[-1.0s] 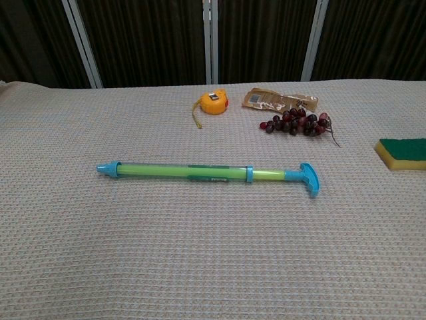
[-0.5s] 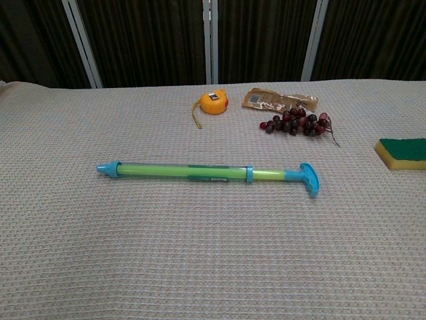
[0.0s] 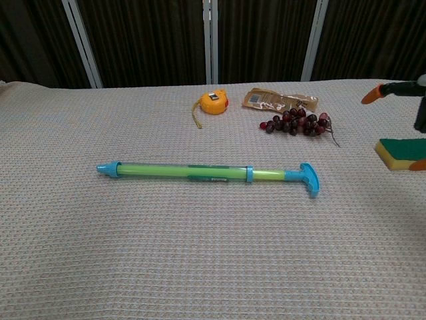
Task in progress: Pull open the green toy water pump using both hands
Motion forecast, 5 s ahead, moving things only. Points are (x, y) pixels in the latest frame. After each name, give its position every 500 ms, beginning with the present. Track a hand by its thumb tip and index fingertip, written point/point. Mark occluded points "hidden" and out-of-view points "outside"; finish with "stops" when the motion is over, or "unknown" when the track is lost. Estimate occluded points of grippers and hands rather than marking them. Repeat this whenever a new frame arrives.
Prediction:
left robot hand: outside outside outside outside outside outside (76, 167)/(100, 126) (107, 181)/(127, 149) (116, 190)/(134, 162) (123, 194)/(136, 173) (128, 195)/(137, 177)
right robot hand: (409, 168)/(362, 103) (298, 173)/(280, 150) (287, 182)/(277, 166) (288, 183)/(281, 171) (289, 182)/(283, 171) (291, 180)/(286, 171) (293, 179)/(288, 171) stops

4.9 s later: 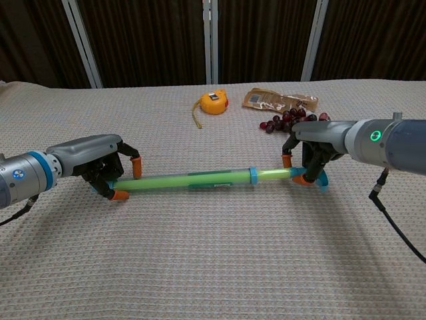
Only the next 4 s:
green and blue toy water pump: (211, 179) (212, 174) (207, 155) (205, 148) (204, 143) (205, 143) (202, 153) (196, 165) (196, 165)
left robot hand: (128, 196)/(138, 179) (127, 189)/(134, 173) (102, 171)/(109, 157) (78, 169)/(83, 155) (58, 167)/(64, 154) (51, 167)/(56, 154) (46, 165)/(57, 136) (40, 161)/(61, 108) outside
right robot hand: (293, 178)/(288, 169) (294, 175)/(290, 166) (310, 153)/(308, 146) (332, 141)/(329, 133) (350, 132)/(347, 124) (358, 131)/(355, 123) (362, 140)/(350, 113) (367, 151)/(341, 93) outside

